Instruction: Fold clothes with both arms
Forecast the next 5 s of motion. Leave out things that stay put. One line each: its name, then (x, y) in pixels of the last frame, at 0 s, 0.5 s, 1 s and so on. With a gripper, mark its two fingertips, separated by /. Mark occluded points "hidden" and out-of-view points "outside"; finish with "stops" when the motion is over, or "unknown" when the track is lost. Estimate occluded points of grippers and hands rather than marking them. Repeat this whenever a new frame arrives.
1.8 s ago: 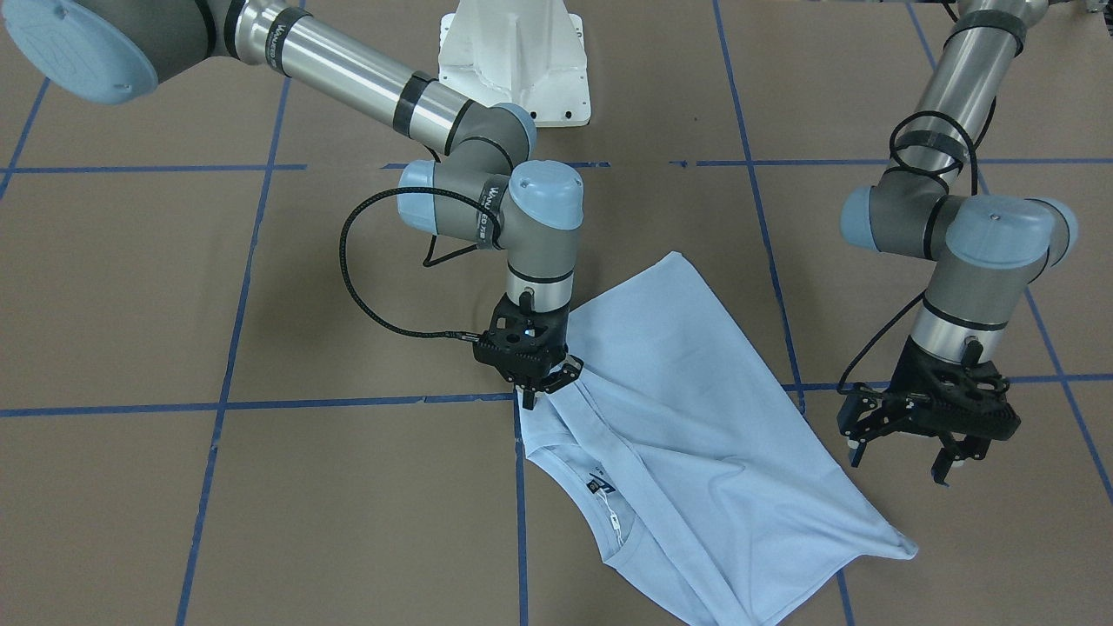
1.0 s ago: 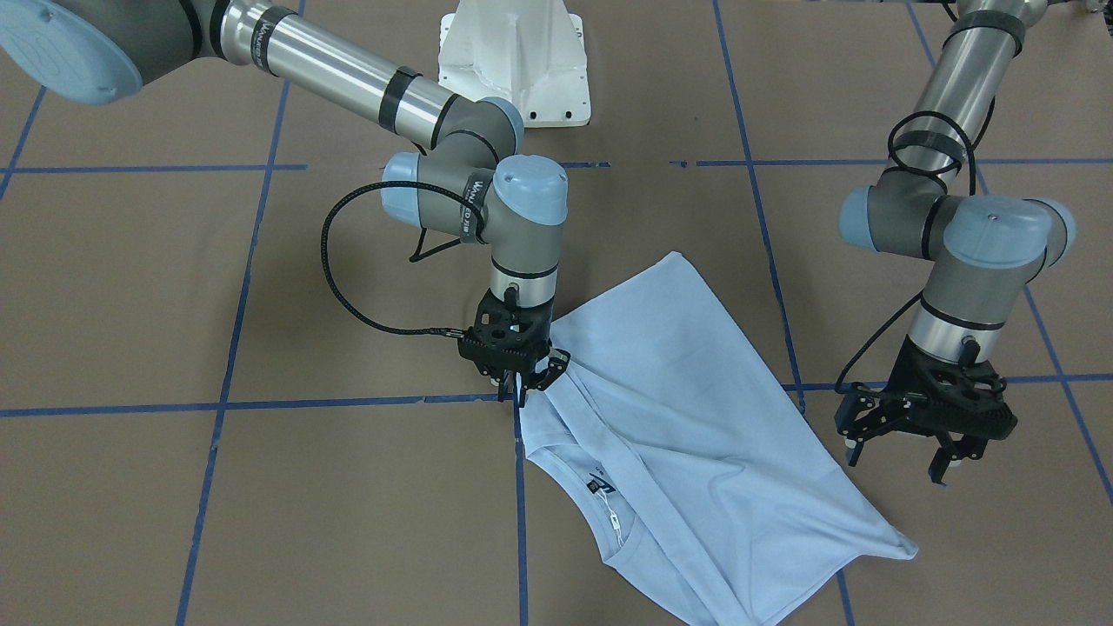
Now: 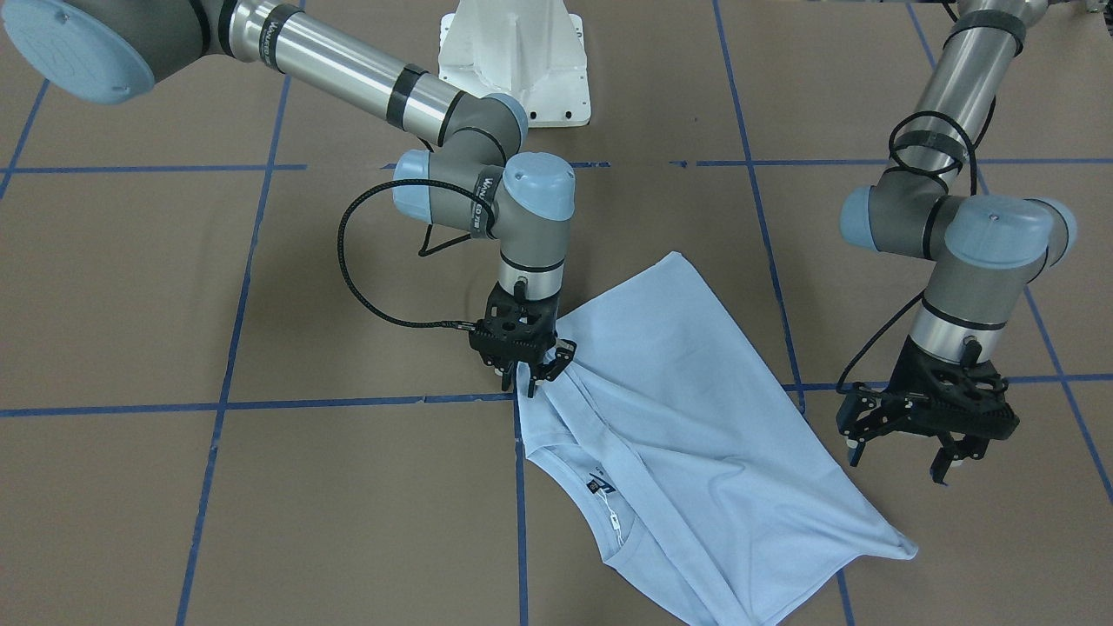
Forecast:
light blue T-shirt: (697, 445) (697, 445) (676, 432) (616, 396) (557, 360) (529, 339) stops
robot's right gripper: (532, 395)/(508, 389) (531, 393)/(514, 389) (521, 394)/(520, 394) (480, 371)/(479, 371) (427, 257)/(426, 257) (433, 210)/(428, 209) (459, 194)/(415, 195) (472, 174)/(419, 179) (453, 181)/(444, 182) (447, 184)/(447, 184) (417, 184)/(417, 184)

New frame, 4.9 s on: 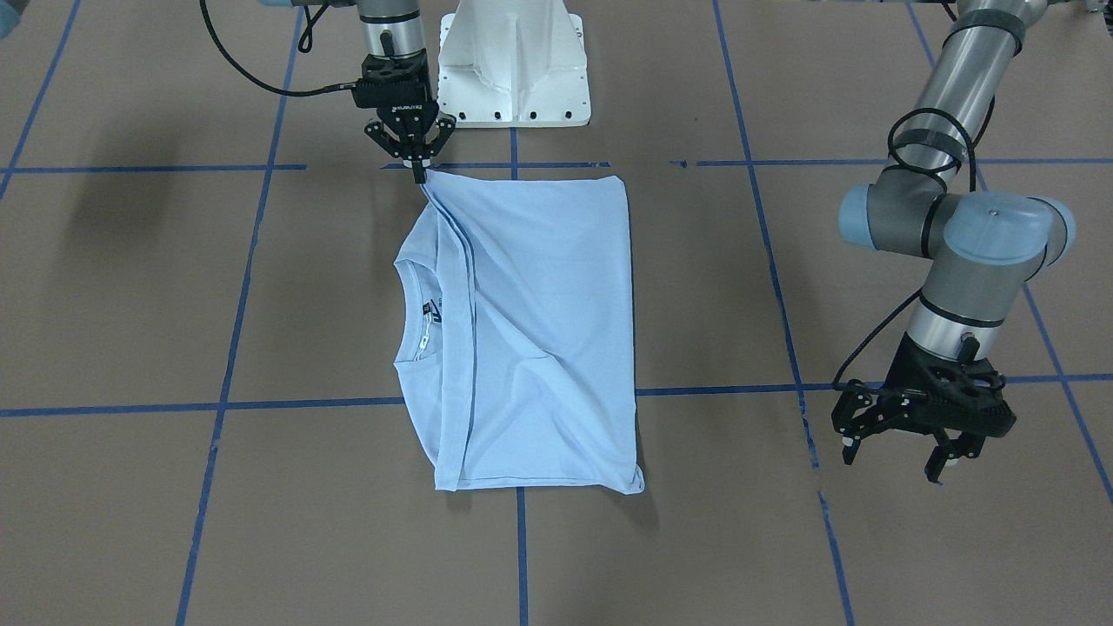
robot's left gripper: (926, 477)/(849, 461) (926, 477)/(849, 461) (913, 473)/(838, 457) (795, 446)/(731, 436) (682, 347)/(628, 335) (644, 239)/(604, 229) (630, 220)/(603, 217) (625, 208)/(596, 205) (617, 198)/(589, 196) (612, 194)/(589, 192) (599, 181)/(597, 181)
robot's right gripper: (424, 184)/(424, 184) (400, 176)/(400, 176) (429, 182)/(397, 181) (426, 220)/(363, 219) (389, 257)/(324, 251) stops

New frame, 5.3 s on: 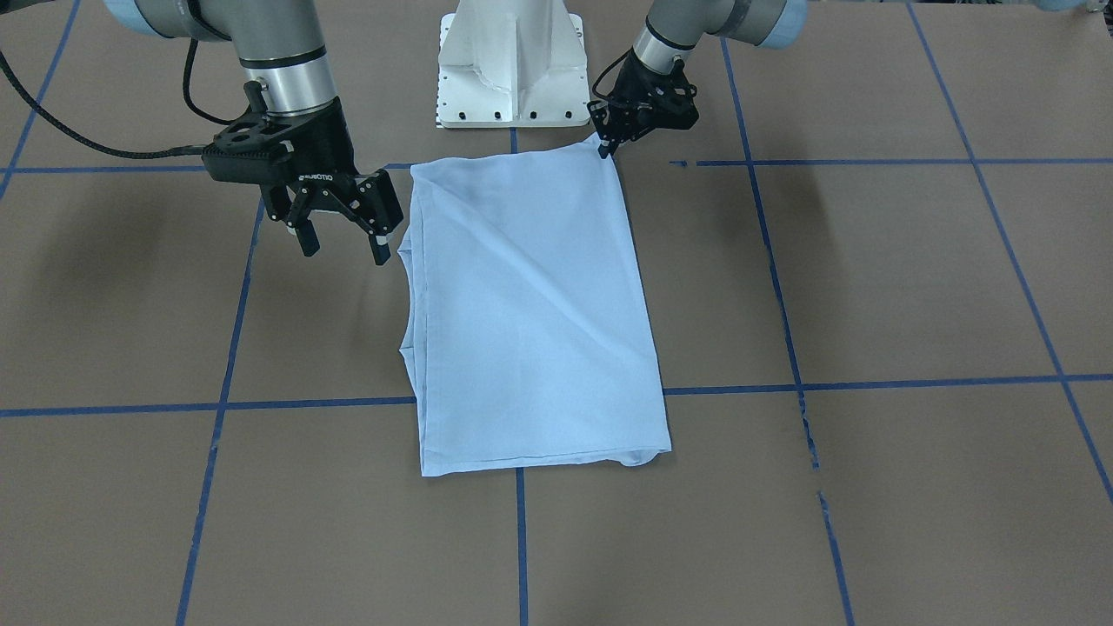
robot's left gripper: (604, 159)/(602, 159) (611, 151)/(602, 150) (627, 138)/(586, 134) (633, 147)/(587, 145) (625, 155)/(591, 156) (618, 156)/(587, 156) (613, 155)/(589, 156) (599, 155)/(596, 155) (591, 152)/(589, 152) stops
robot's right gripper: (382, 263)/(317, 255) (382, 263)/(317, 255) (384, 261)/(320, 253) (386, 261)/(321, 253) (385, 261)/(321, 253) (385, 261)/(321, 253) (385, 261)/(320, 253) (395, 255)/(335, 245) (430, 225)/(399, 215) (450, 183)/(430, 172) (452, 178)/(428, 163)

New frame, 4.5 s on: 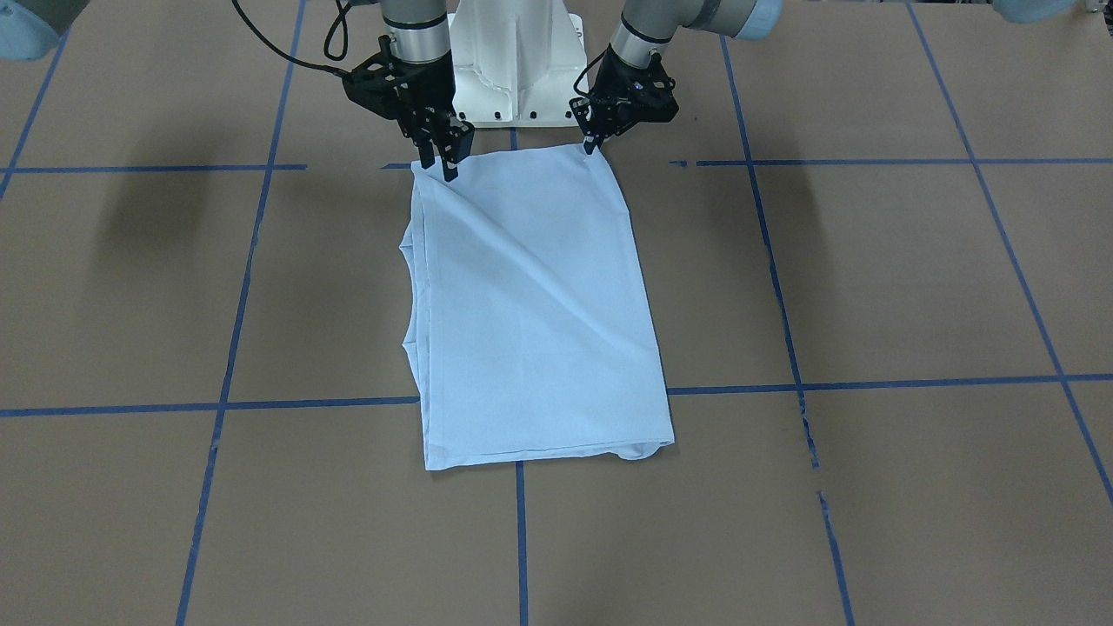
light blue T-shirt: (534, 309) (534, 309) (534, 309) (534, 309) (534, 309) (534, 309) (531, 292) (525, 257) (520, 226) (529, 260) (538, 294)
robot's left gripper: (590, 154)/(588, 154) (590, 155)/(588, 155) (590, 156)/(588, 156) (590, 156)/(588, 156) (590, 156)/(588, 156) (590, 155)/(588, 155) (585, 151)/(583, 151) (583, 112)/(581, 112) (591, 54)/(589, 54) (603, 125)/(601, 125) (632, 231)/(630, 231)
robot's right gripper: (450, 181)/(430, 170) (452, 178)/(428, 164) (451, 179)/(426, 164) (451, 177)/(425, 162) (450, 177)/(427, 162) (439, 174)/(438, 173) (441, 173)/(440, 172) (435, 143)/(434, 142) (412, 90)/(410, 89) (424, 153)/(422, 152) (446, 278)/(444, 277)

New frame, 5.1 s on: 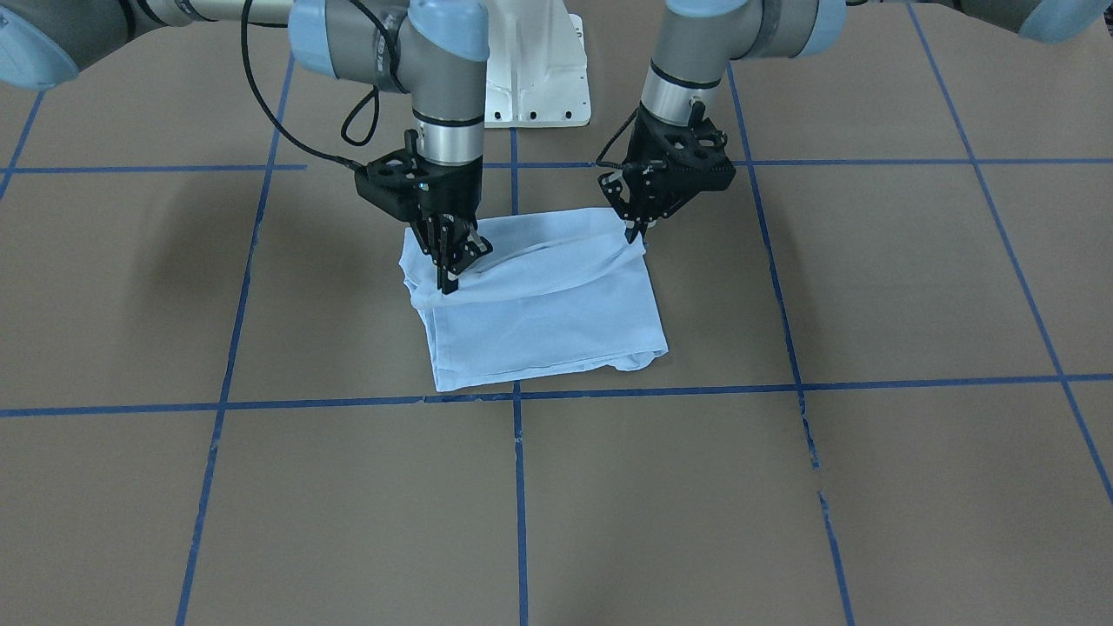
light blue T-shirt: (539, 299) (541, 303) (542, 308) (543, 309) (543, 309) (543, 311) (543, 312) (542, 314) (542, 316) (561, 336) (580, 356)
robot's left gripper: (635, 243)/(632, 243) (648, 319)/(646, 320) (655, 336)/(646, 337) (696, 329)/(644, 324) (713, 328)/(650, 320) (714, 328)/(651, 320) (715, 328)/(653, 320) (701, 324)/(640, 317) (669, 312)/(612, 308) (684, 359)/(626, 359) (748, 432)/(685, 434)
robot's right gripper: (449, 293)/(447, 292) (455, 341)/(453, 339) (459, 354)/(449, 349) (501, 334)/(452, 317) (517, 312)/(457, 302) (498, 338)/(438, 331) (467, 424)/(402, 412) (433, 479)/(359, 463) stops

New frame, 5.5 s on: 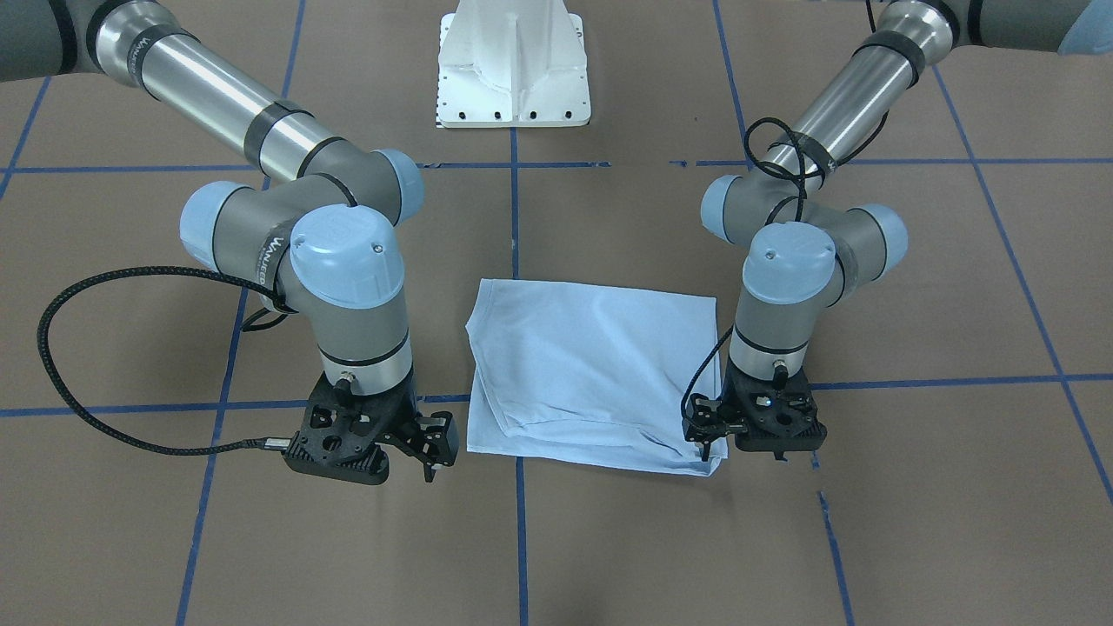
robot's left gripper: (774, 455)/(707, 456) (779, 459)/(713, 461) (781, 463)/(716, 464) (789, 469)/(721, 467) (914, 458)/(835, 443) outside/(1077, 379) outside outside outside outside outside
robot's right gripper: (429, 475)/(354, 462) (426, 475)/(352, 462) (424, 475)/(350, 462) (416, 470)/(341, 459) (250, 453)/(166, 454) outside outside outside outside stops

